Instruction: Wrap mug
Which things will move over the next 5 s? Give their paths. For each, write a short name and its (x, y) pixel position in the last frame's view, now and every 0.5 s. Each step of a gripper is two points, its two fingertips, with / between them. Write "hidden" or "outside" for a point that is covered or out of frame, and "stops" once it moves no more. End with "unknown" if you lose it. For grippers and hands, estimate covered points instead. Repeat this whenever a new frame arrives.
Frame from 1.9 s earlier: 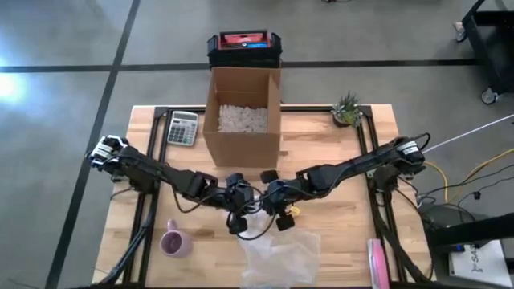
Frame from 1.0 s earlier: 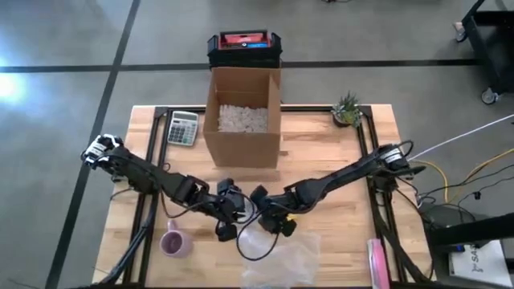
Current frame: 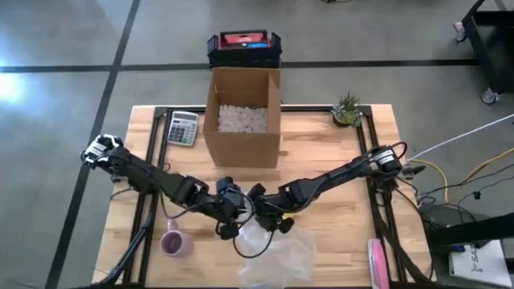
bubble-wrapped bundle: (249, 212) (246, 163) (243, 115) (240, 76) hidden hidden (262, 127) stops
cardboard box: (243, 120) (243, 120) (243, 120) (245, 120) (252, 122) (259, 123) stops
left gripper: (247, 206)/(243, 219) (245, 205)/(240, 218) (243, 205)/(236, 216) (241, 204)/(233, 215) (242, 204)/(233, 215) (242, 203)/(234, 215) (243, 203)/(234, 215) (243, 203)/(234, 215) (243, 203)/(234, 215) (241, 204)/(240, 214) (247, 221)/(246, 226)
right gripper: (250, 214)/(253, 219) (248, 170)/(251, 175) (246, 125)/(249, 131) (245, 93)/(248, 98) (245, 108)/(248, 113) (245, 124)/(249, 128) (244, 127)/(257, 132) (266, 114)/(277, 127) (284, 165)/(294, 178) (289, 196)/(298, 207) (296, 201)/(300, 214)

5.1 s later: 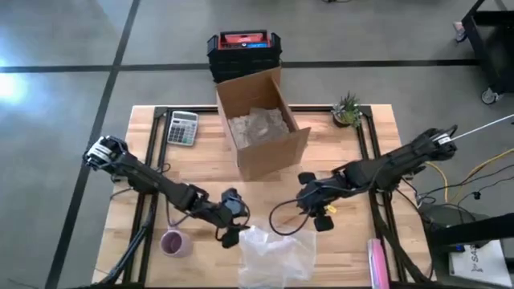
clear bubble wrap sheet: (275, 254) (275, 254) (275, 254) (275, 254) (274, 247) (274, 234) (277, 209) (282, 204) (282, 203) (279, 204) (279, 209)
left gripper: (249, 226)/(247, 229) (250, 226)/(247, 229) (250, 226)/(248, 229) (251, 226)/(248, 229) (249, 224)/(246, 227) (250, 220)/(247, 226) (254, 215)/(252, 225) (260, 210)/(260, 220) (258, 217)/(256, 221) (243, 222)/(241, 225) (239, 214)/(234, 226)
right gripper: (298, 201)/(300, 214) (288, 212)/(292, 225) (279, 223)/(284, 236) (269, 234)/(275, 247) (267, 225)/(270, 232) (270, 210)/(272, 213) (284, 184)/(284, 188) (291, 178)/(291, 182) (294, 180)/(294, 183) (295, 181)/(295, 185) (301, 190)/(302, 193)

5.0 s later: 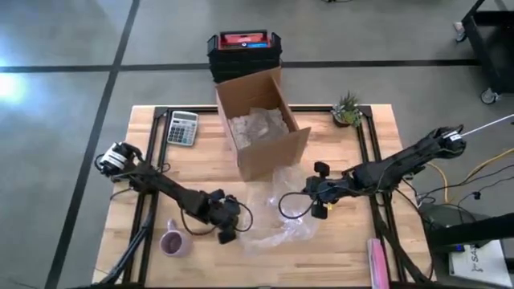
clear bubble wrap sheet: (279, 209) (281, 210) (281, 211) (280, 212) (279, 213) (277, 212) (275, 214) (277, 216) (278, 218) (283, 220) (289, 222)
left gripper: (239, 214)/(234, 226) (266, 211)/(263, 216) (257, 213)/(254, 217) (248, 215)/(246, 218) (245, 217)/(243, 220) stops
right gripper: (301, 190)/(302, 193) (300, 189)/(300, 193) (308, 192)/(310, 195) (317, 194)/(319, 198) (308, 197)/(310, 212) (316, 185)/(318, 193) (274, 193)/(275, 207) (273, 197)/(274, 202) (297, 201)/(298, 205) (305, 201)/(307, 204) (308, 199)/(309, 203)

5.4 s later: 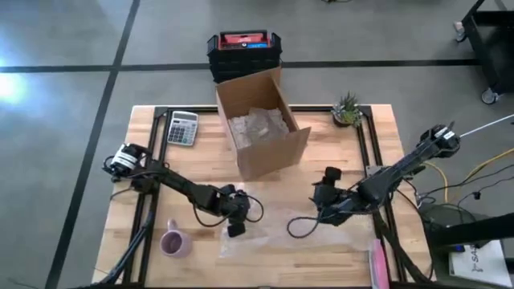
clear bubble wrap sheet: (294, 223) (293, 226) (292, 230) (291, 233) (290, 233) (288, 233) (286, 233) (285, 229) stops
left gripper: (243, 217)/(241, 220) (242, 211)/(239, 217) (241, 204)/(238, 214) (240, 198)/(236, 210) (249, 199)/(249, 211) (249, 200)/(250, 210) (244, 202)/(242, 208) (242, 203)/(244, 213) (237, 193)/(238, 205) (213, 205)/(208, 219) (190, 222)/(179, 233)
right gripper: (310, 198)/(312, 201) (314, 214)/(316, 217) (319, 229)/(321, 233) (323, 244)/(325, 248) (321, 233)/(324, 237) (320, 230)/(323, 235) (320, 234)/(322, 238) (313, 220)/(316, 225) (312, 215)/(315, 220) stops

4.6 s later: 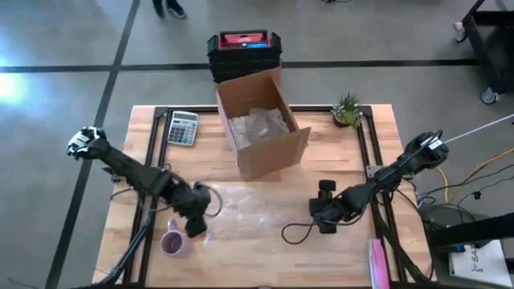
clear bubble wrap sheet: (285, 226) (285, 226) (285, 226) (285, 226) (285, 226) (285, 226) (285, 226) (285, 226) (285, 226) (284, 227) (271, 228)
purple mug: (175, 242) (175, 242) (180, 242) hidden (199, 234) (258, 217) (276, 216) (275, 217) (262, 218) (277, 217) (283, 222)
left gripper: (207, 208)/(202, 223) (186, 226)/(173, 236) (191, 230)/(178, 238) (195, 232)/(188, 236) (202, 224)/(196, 228) (264, 210)/(259, 214) (285, 209)/(280, 213) (285, 209)/(280, 213) (266, 214)/(261, 218) (272, 213)/(268, 216) (262, 209)/(257, 222)
right gripper: (312, 215)/(315, 220) (312, 215)/(314, 220) (312, 215)/(314, 220) (312, 215)/(314, 220) (312, 214)/(315, 221) (326, 209)/(329, 223) (334, 213)/(338, 231) (336, 215)/(341, 234) (346, 225)/(352, 240) (343, 229)/(346, 238) (322, 221)/(323, 225)

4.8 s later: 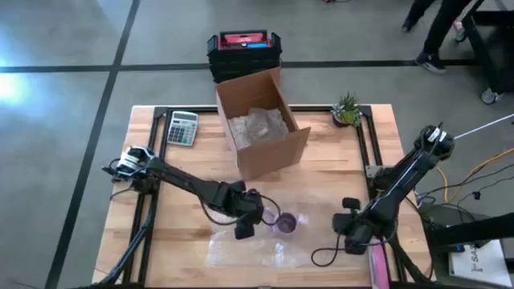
clear bubble wrap sheet: (279, 228) (259, 228) stops
left gripper: (263, 209)/(258, 221) (261, 209)/(257, 223) (276, 212)/(272, 223) (285, 215)/(282, 221) (284, 216)/(283, 220) (284, 216)/(283, 220) (284, 216)/(283, 220) (284, 216)/(283, 220) (284, 216)/(283, 220) (283, 214)/(282, 220) (281, 212)/(279, 221)
right gripper: (336, 225)/(337, 230) (301, 215)/(302, 218) (289, 217)/(290, 221) (283, 218)/(284, 222) (282, 216)/(284, 226) (285, 213)/(287, 226) (289, 210)/(290, 225) (289, 210)/(290, 226) (286, 215)/(288, 225) (285, 219)/(286, 224) (285, 220)/(285, 224)

